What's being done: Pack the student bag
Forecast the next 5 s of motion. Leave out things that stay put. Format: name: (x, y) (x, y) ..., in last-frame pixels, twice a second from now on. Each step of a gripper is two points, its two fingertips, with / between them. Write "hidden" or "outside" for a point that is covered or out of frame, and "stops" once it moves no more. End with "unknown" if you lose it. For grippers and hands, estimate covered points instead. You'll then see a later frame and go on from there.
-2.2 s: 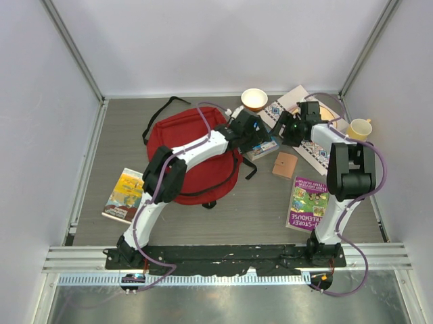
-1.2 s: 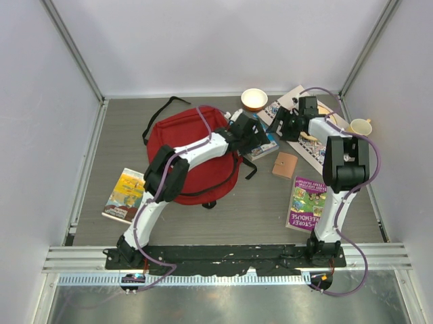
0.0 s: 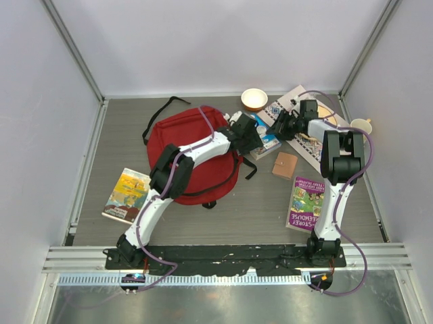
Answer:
blue book: (258, 136) (259, 137) (259, 137) (261, 136) (264, 135) (265, 133) (262, 130) (262, 127) (265, 126) (254, 132) (245, 138)
robot's left gripper: (250, 152)/(262, 146) (249, 153)/(259, 148) (250, 149)/(260, 143) (254, 145)/(260, 142) (259, 145)/(260, 145) (262, 136)/(262, 136) (252, 140)/(253, 140) (252, 143)/(253, 143) (245, 143)/(254, 143) (228, 128)/(242, 128) (232, 123)/(239, 122)
robot's right gripper: (265, 134)/(273, 137) (266, 136)/(271, 139) (267, 137)/(271, 139) (267, 138)/(271, 140) (266, 136)/(276, 141) (269, 122)/(281, 129) (266, 127)/(276, 133) (263, 131)/(267, 136) (265, 131)/(266, 132) (259, 135)/(259, 136) (246, 142)/(245, 143)

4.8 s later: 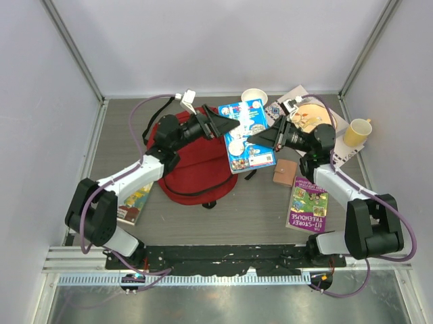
blue book: (247, 136) (242, 141) (210, 145) (197, 139) (198, 138) (199, 137) (227, 140) (266, 143) (278, 147) (278, 150) (279, 150)
robot's left gripper: (230, 124)/(239, 122) (234, 124)/(235, 124) (200, 131)/(203, 130) (181, 130)/(183, 127) (182, 131)/(184, 128) (184, 129)/(186, 126) (184, 137)/(191, 124) (188, 158)/(209, 158) (203, 182)/(222, 192) (209, 185)/(218, 190) (213, 187)/(213, 187)
robot's right gripper: (247, 140)/(247, 141) (243, 144)/(242, 145) (251, 133)/(262, 137) (228, 158)/(236, 165) (214, 152)/(219, 160) (210, 148)/(211, 153) (212, 149)/(213, 151) (267, 149)/(271, 152) (278, 156)/(282, 159) (276, 157)/(281, 160) (275, 158)/(279, 161)

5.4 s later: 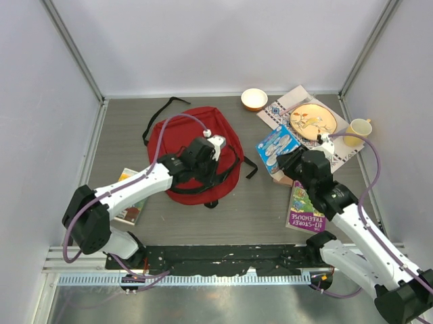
blue book: (280, 151) (277, 153) (260, 164) (240, 164) (234, 160) (229, 164) (223, 162) (218, 156) (213, 155) hidden (206, 161)
red backpack: (196, 155) (206, 161) stops
robot's left gripper: (216, 180)/(216, 180) (223, 147)/(223, 147) (215, 137)/(215, 137) (216, 136)/(216, 136) (214, 132)/(214, 132) stops
robot's right gripper: (279, 157)/(284, 160) (284, 156)/(289, 159) (264, 169)/(268, 171) (248, 167)/(251, 170) (242, 161)/(245, 164) (233, 168)/(236, 171) (226, 163)/(229, 166) (219, 156)/(221, 159) (209, 152)/(211, 156) (200, 155)/(202, 158) (202, 158)/(209, 167)

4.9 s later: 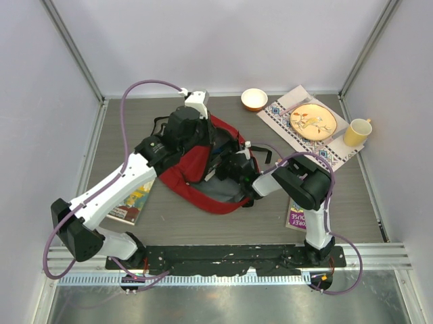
yellow paperback book: (127, 196) (127, 196) (127, 196) (127, 196) (127, 196) (127, 196) (127, 196) (127, 196) (129, 197) (135, 199) (137, 199)
robot's left gripper: (216, 131)/(217, 131) (214, 132)/(214, 132) (214, 132)/(215, 132) (213, 134)/(214, 134) (213, 133)/(213, 133) (210, 140)/(221, 141) (171, 150)/(194, 144) (106, 176)/(119, 156) (113, 190)/(124, 170) (119, 196)/(130, 176) (121, 196)/(132, 176)
robot's right gripper: (202, 158)/(208, 166) (207, 166)/(214, 175) (210, 171)/(213, 174) (205, 163)/(210, 170) (214, 165)/(224, 173) (250, 157)/(261, 165) (236, 154)/(252, 159) (184, 183)/(199, 182) (156, 191)/(171, 189) (147, 201)/(162, 199) (143, 199)/(158, 198)

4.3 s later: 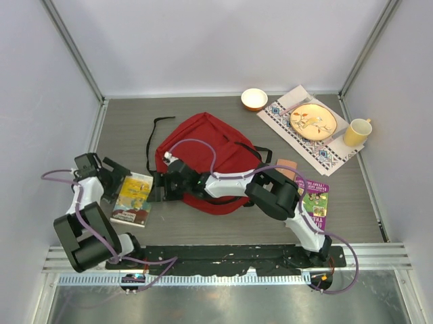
yellow paperback book: (134, 199) (137, 199) (139, 198) (141, 194) (137, 183) (145, 169) (172, 167) (176, 178) (179, 184) stops
robot's left gripper: (119, 195)/(130, 175) (121, 196)/(132, 176) (126, 192)/(131, 181) (130, 189)/(132, 186) (130, 181)/(130, 180) (132, 156)/(132, 156) (165, 158)/(165, 158) (166, 173)/(171, 162) (163, 186)/(171, 174) (169, 184)/(177, 174) (170, 182)/(175, 175)
robot's right gripper: (149, 201)/(164, 199) (143, 199)/(158, 198) (144, 196)/(159, 196) (145, 193)/(160, 193) (148, 193)/(163, 192) (169, 167)/(182, 168) (194, 164)/(206, 168) (195, 173)/(209, 178) (189, 181)/(203, 186) (186, 183)/(196, 186) (187, 182)/(193, 185)

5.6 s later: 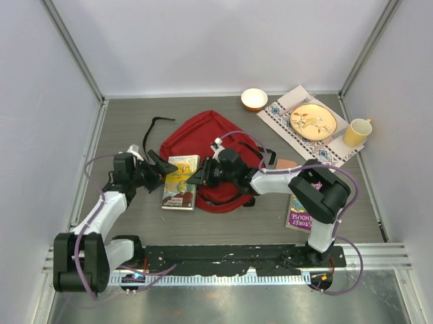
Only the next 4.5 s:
yellow paperback book: (181, 182) (181, 174) (188, 160) (189, 153) (195, 151) (191, 146) (189, 142) (188, 138) (188, 135) (191, 134)
robot's left gripper: (165, 181)/(177, 168) (164, 163)/(176, 153) (175, 149)/(181, 141) (185, 142)/(183, 137) (186, 140)/(184, 139) (186, 140)/(186, 139) (171, 132)/(172, 129) (178, 133)/(179, 129) (177, 131)/(177, 127) (180, 129)/(180, 125)
robot's right gripper: (188, 182)/(191, 184) (189, 176)/(191, 176) (196, 159)/(196, 160) (201, 153)/(201, 154) (208, 151)/(208, 151) (211, 147)/(216, 148) (223, 156)/(231, 162) (212, 155)/(213, 166) (209, 154)/(210, 166) (207, 143)/(206, 154)

